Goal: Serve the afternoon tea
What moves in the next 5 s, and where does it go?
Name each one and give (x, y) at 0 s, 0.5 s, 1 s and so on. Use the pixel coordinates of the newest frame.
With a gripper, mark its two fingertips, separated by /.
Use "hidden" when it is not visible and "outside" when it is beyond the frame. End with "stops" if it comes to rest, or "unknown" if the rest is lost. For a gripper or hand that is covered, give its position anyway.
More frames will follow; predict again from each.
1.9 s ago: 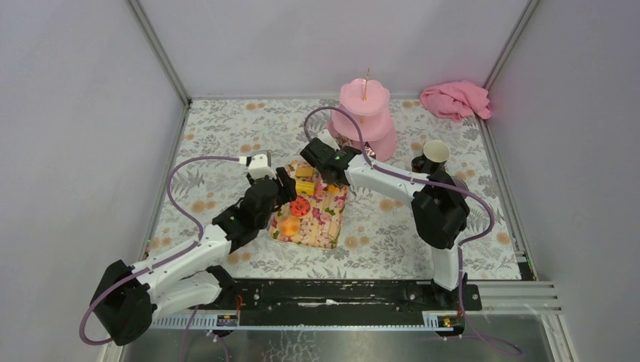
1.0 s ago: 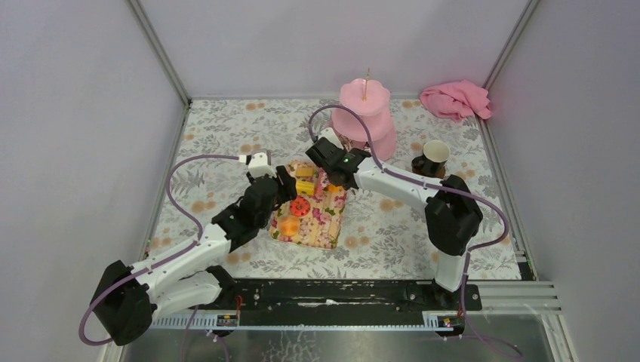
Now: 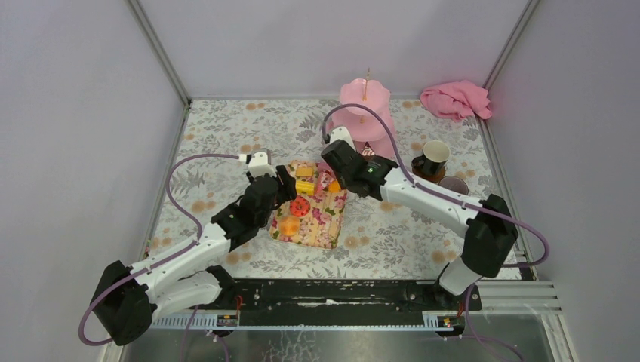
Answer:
metal tongs: hidden (326, 172) (331, 202) (330, 227) (327, 244) (328, 249) (327, 249) (325, 249) (321, 248) (317, 246) (316, 244)
left gripper: (281, 167)/(294, 184) (278, 168)/(292, 186) (271, 186)/(283, 202) (271, 199)/(279, 213) (273, 204)/(281, 217) (275, 204)/(283, 218) (276, 204)/(284, 218) (277, 203)/(285, 217) stops
right gripper: (332, 170)/(342, 165) (331, 187)/(341, 182) (343, 217)/(349, 210) (344, 241)/(349, 233) (340, 255)/(345, 246) (337, 258)/(342, 249) (334, 257)/(340, 248) (330, 256)/(336, 247) (326, 255)/(332, 246) (321, 253)/(327, 244) (319, 251)/(325, 242)

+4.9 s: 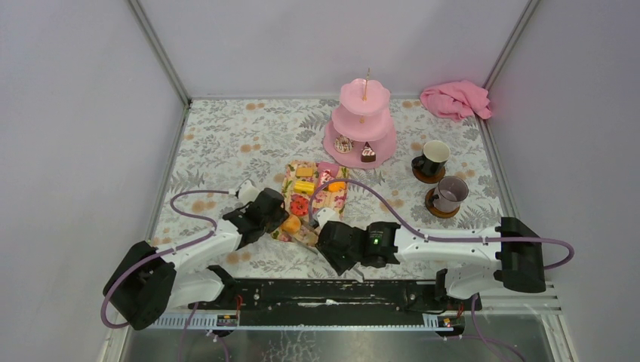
round orange pastry: (291, 225) (293, 225) (295, 226) (296, 228) (318, 202) (341, 178) (363, 168) (385, 157) hidden hidden hidden
metal tongs: (316, 244) (315, 241) (317, 239) (319, 239) (336, 217) (353, 196) (370, 187) (387, 177) (389, 167) (389, 162) (388, 159)
left gripper: (280, 201)/(289, 215) (281, 200)/(290, 214) (277, 195)/(286, 208) (272, 190)/(281, 203) (275, 179)/(287, 194) (278, 171)/(292, 187) stops
right gripper: (319, 251)/(325, 242) (317, 248)/(323, 239) (320, 246)/(326, 237) (328, 247)/(333, 238) (348, 232)/(354, 225) (365, 218)/(374, 212) (374, 203)/(383, 199) (382, 188)/(393, 187) (384, 178)/(395, 177) (384, 172)/(395, 171) (383, 169)/(394, 168)

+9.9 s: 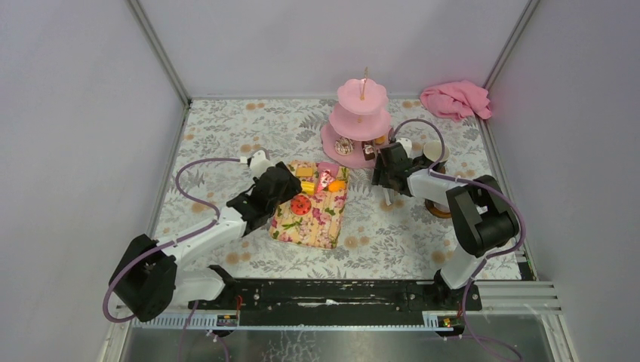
metal tongs: (385, 169) (386, 167) (389, 167) (393, 166) (396, 165) (398, 167) (386, 174) (375, 180) (359, 190) (336, 203) (325, 216)
left gripper: (283, 165)/(300, 185) (283, 165)/(300, 185) (283, 165)/(301, 185) (283, 165)/(301, 185) (283, 165)/(301, 185) (283, 165)/(301, 185) (283, 164)/(301, 184) (283, 163)/(301, 183) (282, 163)/(300, 183) (279, 169)/(295, 188) (276, 177)/(289, 194)
right gripper: (379, 174)/(391, 174) (380, 174)/(393, 174) (382, 174)/(395, 174) (386, 174)/(399, 174) (389, 175)/(402, 175) (392, 178)/(405, 177) (384, 187)/(396, 185) (375, 196)/(387, 193) (363, 209)/(374, 204) (343, 223)/(353, 218) (330, 236)/(340, 231)

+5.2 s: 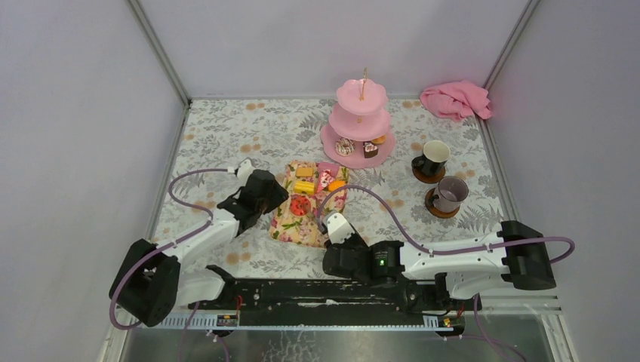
round red tart: (300, 205) (300, 205) (300, 205) (301, 205) (302, 205) (303, 205) (305, 204) (310, 199) (316, 173) (346, 145) hidden
metal tongs: (323, 221) (322, 227) (320, 228) (316, 225) (313, 221) (311, 220) (310, 219) (315, 215) (322, 191) (346, 164) hidden
left gripper: (276, 180)/(288, 196) (278, 183)/(289, 200) (281, 185)/(291, 202) (282, 185)/(293, 201) (284, 184)/(295, 200) (284, 183)/(295, 198) (283, 179)/(295, 194) (275, 171)/(289, 185) stops
right gripper: (327, 240)/(338, 235) (324, 247)/(335, 242) (320, 248)/(332, 243) (317, 245)/(328, 240) (314, 241)/(325, 236) (313, 239)/(324, 234) (312, 237)/(323, 232) (318, 231)/(329, 226) (329, 211)/(340, 206) (343, 184)/(354, 182) (348, 164)/(359, 163)

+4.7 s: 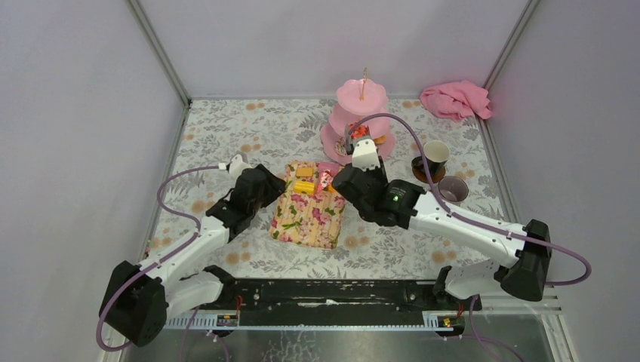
metal tongs: (357, 152) hidden hidden hidden hidden hidden hidden hidden (340, 125) stops
right gripper: (350, 171)/(361, 171) (346, 158)/(357, 157) (341, 147)/(352, 145) (336, 141)/(347, 138) (334, 139)/(345, 136) (334, 137)/(345, 134) (334, 137)/(345, 134) (335, 137)/(346, 134) (335, 136)/(348, 133) stops

